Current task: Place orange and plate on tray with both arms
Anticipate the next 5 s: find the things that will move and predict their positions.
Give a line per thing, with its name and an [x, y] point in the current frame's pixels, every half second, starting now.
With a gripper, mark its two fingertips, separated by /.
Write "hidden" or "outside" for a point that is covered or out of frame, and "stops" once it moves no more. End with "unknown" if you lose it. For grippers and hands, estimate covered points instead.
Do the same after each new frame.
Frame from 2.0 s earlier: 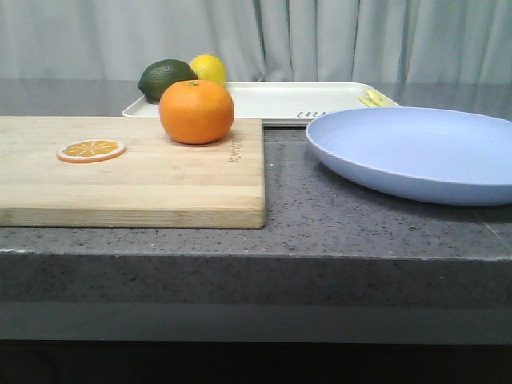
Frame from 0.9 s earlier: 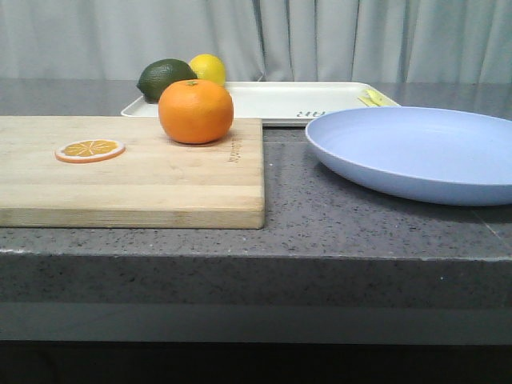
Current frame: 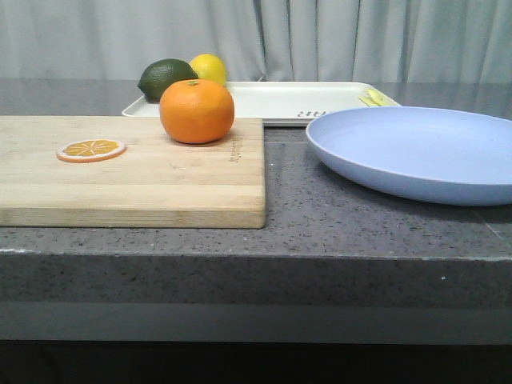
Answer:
whole orange: [197, 112] [197, 112] [197, 112] [197, 112] [197, 112] [198, 113] [200, 113] [317, 74] [409, 111] [425, 127] [427, 129]
robot's left gripper: outside outside outside [147, 59]/[202, 69] [192, 104]/[240, 116] [192, 126]/[239, 139] [194, 129]/[236, 140] [307, 74]/[358, 82] [404, 119]/[461, 132] [406, 130]/[466, 146] [407, 86]/[475, 95]

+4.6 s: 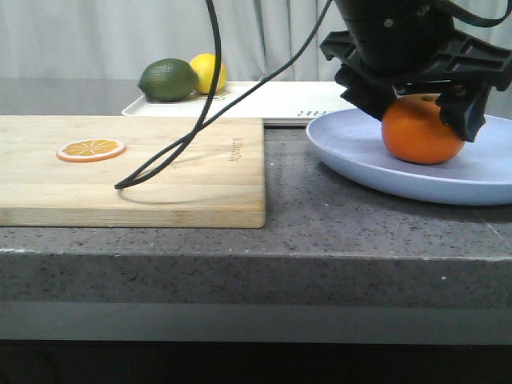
whole orange: [426, 129] [427, 130] [428, 130] [429, 130] [429, 130] [429, 130] [429, 130] [429, 130] [417, 125] [410, 121] [399, 106]
light blue plate: [427, 155] [427, 155] [427, 155] [427, 155] [427, 155] [427, 155] [427, 155] [427, 155] [418, 150] [414, 145] [405, 130]
robot's left gripper: [408, 130]/[470, 145] [399, 40]/[469, 41] outside outside outside outside outside stops
robot's right gripper: outside outside outside outside outside outside outside [502, 130]/outside [498, 149]/outside [509, 163]/outside [502, 160]/[508, 166]

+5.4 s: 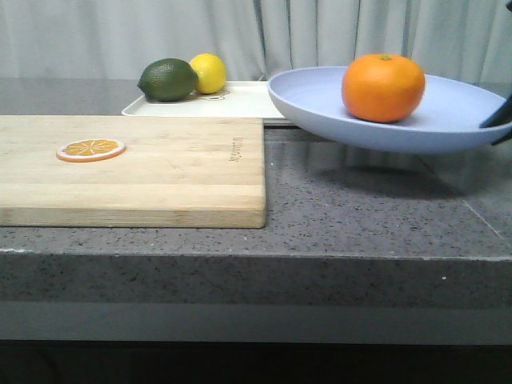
whole orange: [383, 88] [307, 43] [284, 70] [283, 76] [282, 79] stops
light blue plate: [391, 110] [311, 62] [287, 83] [287, 88] [286, 91] stops
robot's right gripper: [467, 138]/[473, 144] [370, 89]/[375, 94] [337, 107]/[341, 110] [335, 111]/[339, 115] [330, 107]/[342, 119] [330, 36]/[352, 55] outside outside outside stops

